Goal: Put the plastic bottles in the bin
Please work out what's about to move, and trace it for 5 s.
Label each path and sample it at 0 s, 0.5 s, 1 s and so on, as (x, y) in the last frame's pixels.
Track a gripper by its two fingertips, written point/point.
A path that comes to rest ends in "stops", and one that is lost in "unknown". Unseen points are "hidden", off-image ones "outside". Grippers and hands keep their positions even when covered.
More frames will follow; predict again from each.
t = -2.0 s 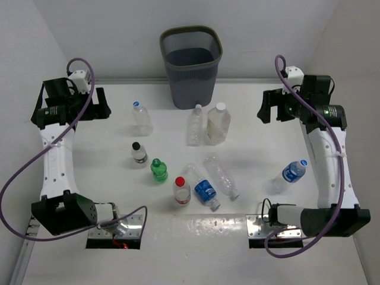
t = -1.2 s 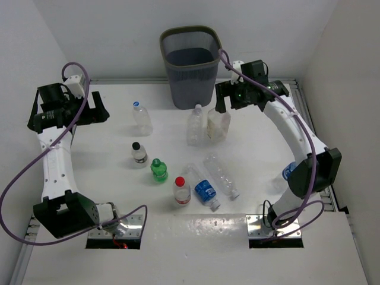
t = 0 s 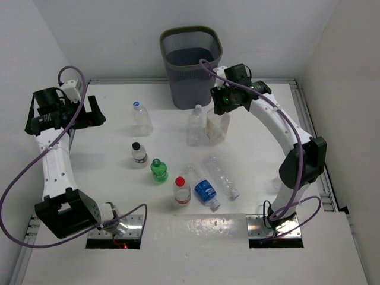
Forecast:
square clear bottle with white cap: (217, 124) (213, 60) (206, 14) (200, 63) (183, 66) hidden (199, 74) hidden (191, 77) stops
blue-label bottle with blue cap: (290, 175) (290, 175) (290, 175) (290, 175) (290, 175) (290, 175) (290, 175) (290, 175) (290, 173) (289, 165) (273, 99)
robot's left gripper: (83, 121)/(104, 118) (85, 120)/(105, 118) (88, 120)/(108, 118) (87, 119)/(107, 119) (91, 118)/(111, 121) (122, 112)/(140, 124) (128, 115)/(145, 127) (128, 117)/(145, 129) (127, 116)/(144, 128) (126, 116)/(143, 128) (121, 115)/(139, 125)
robot's right gripper: (217, 110)/(224, 107) (222, 59)/(230, 55) outside (209, 43)/(230, 38) (261, 65)/(287, 60) (283, 131)/(309, 132) (295, 153)/(322, 155) (292, 158)/(318, 161) (283, 167)/(307, 170) (288, 168)/(297, 169) (277, 90)/(287, 90)

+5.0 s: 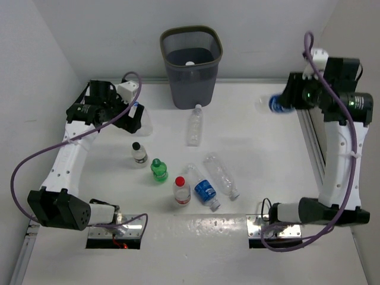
blue-label bottle with blue cap: (277, 103) (209, 36) (205, 50) hidden hidden hidden hidden hidden hidden hidden hidden
clear bottle with blue cap: (142, 119) (142, 119) (142, 119) (142, 119) (142, 119) (140, 91) (152, 28) (179, 49) (184, 71) stops
robot's left gripper: (122, 115)/(140, 125) (105, 107)/(125, 112) (105, 110)/(125, 115) (118, 108)/(137, 114) (128, 103)/(145, 109) (131, 85)/(140, 88) outside (164, 37)/(180, 43) (145, 21)/(169, 29) (98, 54)/(126, 59) (89, 63)/(117, 67)
robot's right gripper: (279, 99)/(289, 99) (211, 34)/(220, 32) (201, 40)/(220, 36) (236, 35)/(260, 32) (257, 77)/(280, 77) (251, 101)/(270, 100) (246, 148)/(263, 144) (242, 170)/(257, 163) (228, 165)/(240, 159) (213, 163)/(227, 156) (216, 165)/(221, 162)

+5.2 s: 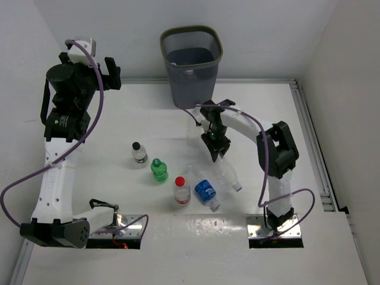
clear ribbed bottle: (226, 170) (223, 40) (212, 45) (203, 56) hidden hidden hidden hidden hidden hidden hidden
red-capped bottle: (182, 191) (182, 191) (182, 191) (182, 191) (182, 191) (182, 191) (191, 169) hidden hidden (191, 54) (200, 54)
robot's left gripper: (90, 64)/(117, 67) (94, 63)/(121, 67) (99, 72)/(125, 77) (147, 111)/(158, 130) (172, 168)/(167, 190) (187, 175)/(180, 197) (191, 163)/(190, 173) (176, 11)/(189, 20) (168, 31)/(183, 36) (143, 6)/(169, 13) (74, 73)/(106, 72)
robot's right gripper: (217, 159)/(220, 157) (224, 24)/(231, 21) (199, 21)/(208, 19) (208, 16)/(231, 11) (244, 83)/(262, 80) (246, 112)/(262, 111) (243, 124)/(257, 122) (235, 148)/(248, 144) (236, 147)/(249, 142) (214, 165)/(224, 155) (189, 180)/(200, 171)

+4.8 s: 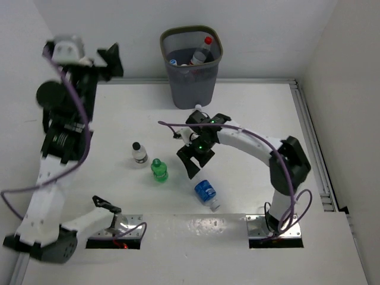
blue-label bottle with white cap: (202, 187) (201, 189) (204, 179) (191, 106) (205, 10) hidden hidden hidden hidden hidden hidden
small black-capped bottle: (139, 154) (139, 154) (139, 154) (139, 154) (139, 154) (139, 154) (139, 154) (139, 153) (144, 106) (163, 43) (184, 57)
robot's left gripper: (86, 42)/(119, 43) (82, 84)/(112, 83) (81, 85)/(111, 85) (96, 79)/(124, 83) (112, 77)/(137, 82) (111, 87)/(135, 97) (129, 129)/(142, 146) (133, 139)/(145, 152) (138, 123)/(146, 132) (144, 10)/(159, 21) (169, 31)/(188, 43)
robot's right gripper: (191, 176)/(201, 166) (188, 183)/(200, 174) (193, 179)/(202, 171) (180, 89)/(191, 82) outside (190, 24)/(211, 20) (237, 30)/(262, 23) (231, 88)/(250, 85) (234, 91)/(253, 89) (237, 123)/(255, 120) (227, 137)/(244, 132)

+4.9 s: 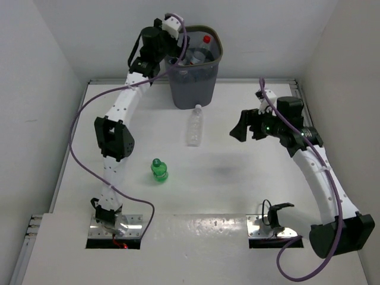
green bottle: (159, 170) (159, 170) (159, 170) (160, 170) (178, 60) (197, 25) (194, 58) (191, 58) stops
clear bottle with white cap: (195, 125) (195, 125) (195, 125) (195, 125) (195, 125) (195, 125) (195, 125) (195, 125) (196, 125) (197, 120) (199, 49)
robot's left gripper: (169, 31)/(187, 43) (109, 4)/(138, 15) (82, 60)/(110, 70) (89, 75)/(114, 83) (99, 84)/(121, 91) (127, 89)/(147, 99) (152, 115)/(169, 124) (172, 127)/(191, 129) (189, 122)/(207, 125) (190, 129)/(199, 132) (203, 58)/(213, 66)
robot's right gripper: (230, 133)/(247, 128) (191, 164)/(198, 145) (153, 172)/(160, 154) (157, 170)/(162, 162) (164, 70)/(174, 61) (197, 12)/(210, 9) (199, 27)/(220, 23) (243, 43)/(267, 39) (255, 71)/(277, 70) (254, 81)/(275, 80) (252, 97)/(272, 96)

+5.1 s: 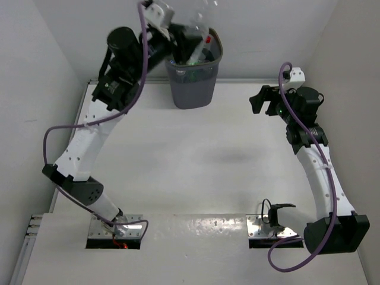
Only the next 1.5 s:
clear bottle with white cap: (199, 27) (190, 31) (181, 35) (178, 47)
robot's left gripper: (189, 29)/(201, 38) (181, 39)/(191, 43) (167, 37)/(185, 43) (149, 19)/(173, 29)

